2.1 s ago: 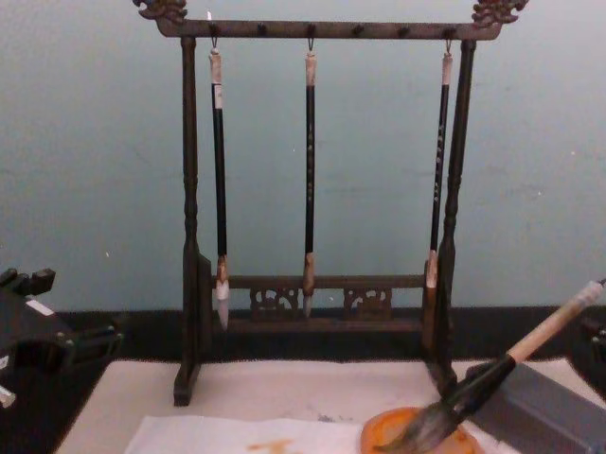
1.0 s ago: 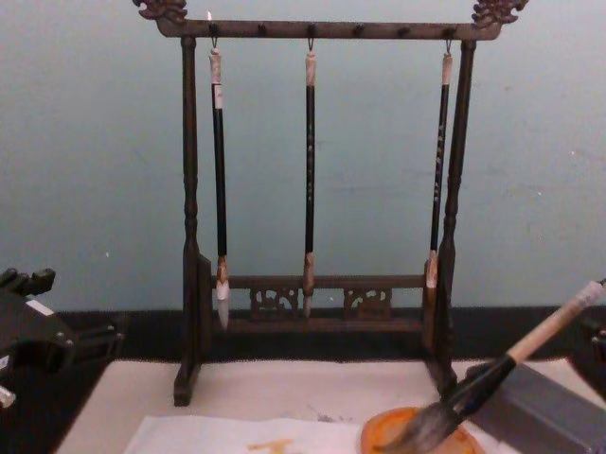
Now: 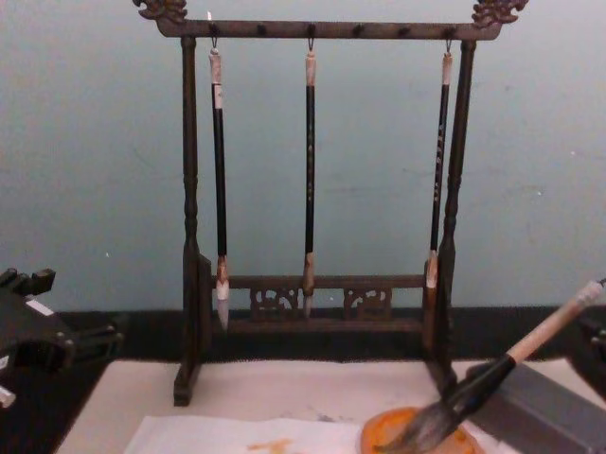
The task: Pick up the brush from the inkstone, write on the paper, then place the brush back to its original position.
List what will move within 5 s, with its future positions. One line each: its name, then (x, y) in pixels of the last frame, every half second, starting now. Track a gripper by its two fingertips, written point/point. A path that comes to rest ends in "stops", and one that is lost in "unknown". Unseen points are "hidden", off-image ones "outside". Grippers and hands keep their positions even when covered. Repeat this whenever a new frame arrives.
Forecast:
robot's right gripper: (586, 321)/outside (586, 321)/outside (586, 321)/outside (588, 319)/outside (593, 297)/outside (601, 272)/outside (572, 277)/(600, 337) (540, 263)/(569, 319) (535, 263)/(563, 317) (541, 275)/(558, 306) (551, 287)/(555, 296)

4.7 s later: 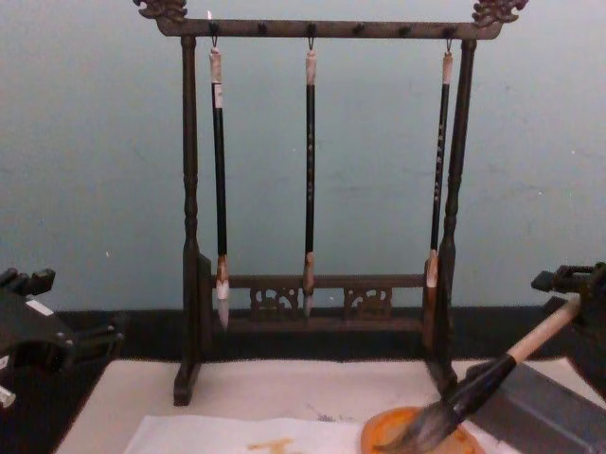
large calligraphy brush with wooden handle: (488, 375) (486, 370) (484, 366) (442, 342) (401, 317) (359, 293) (339, 323) (335, 342) (337, 356) (359, 348) (357, 339)
robot's right gripper: (545, 280)/(556, 301) (551, 287)/(555, 296) (548, 274)/(552, 283) (531, 204)/(536, 214) (446, 142)/(453, 150) (350, 140)/(361, 141) (306, 168)/(318, 166) (288, 207)/(300, 204) (305, 207)/(317, 204) (334, 200)/(345, 197) (334, 187)/(345, 184)

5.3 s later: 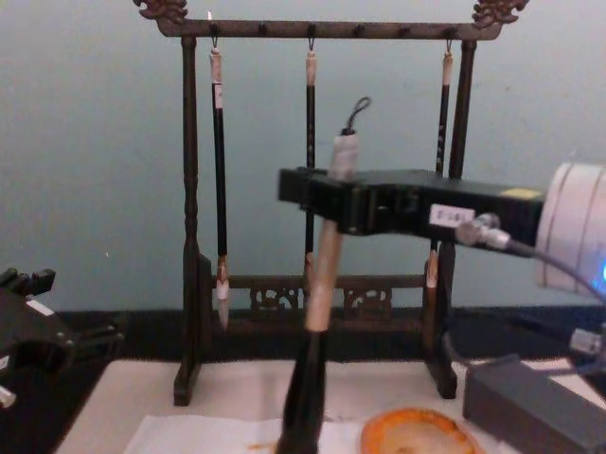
large calligraphy brush with wooden handle: (316, 328) (308, 354) (333, 353) (352, 339) (349, 325) (353, 303) (402, 281) (465, 294) (500, 329) (503, 352) (496, 365)
robot's right gripper: (287, 177)/(299, 174) (277, 210)/(289, 207) (307, 205)/(319, 203) (338, 188)/(350, 186) (321, 191)/(333, 188) (326, 146)/(338, 144) (421, 137)/(430, 142) (528, 170)/(533, 179) (566, 235)/(570, 245) (567, 270)/(571, 280) (557, 285)/(561, 295)

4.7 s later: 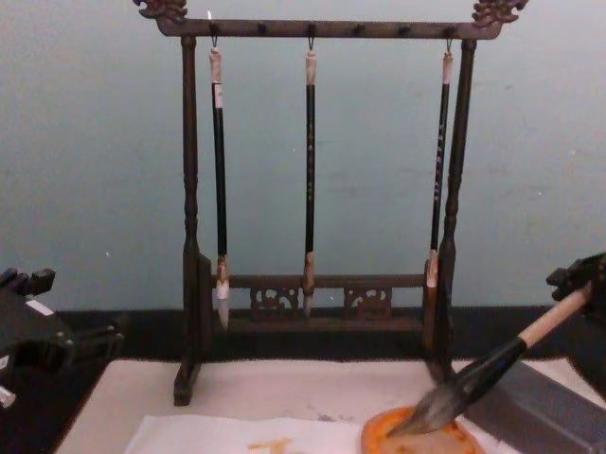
large calligraphy brush with wooden handle: (499, 360) (494, 369) (491, 374) stops
robot's right gripper: (561, 279)/(566, 289) (554, 288)/(559, 298) (553, 290)/(557, 300) (547, 283)/(558, 306) (541, 269)/(564, 319) (539, 270)/(569, 329) (567, 261)/outside (548, 255)/outside (545, 317)/outside (559, 319)/outside (557, 320)/outside

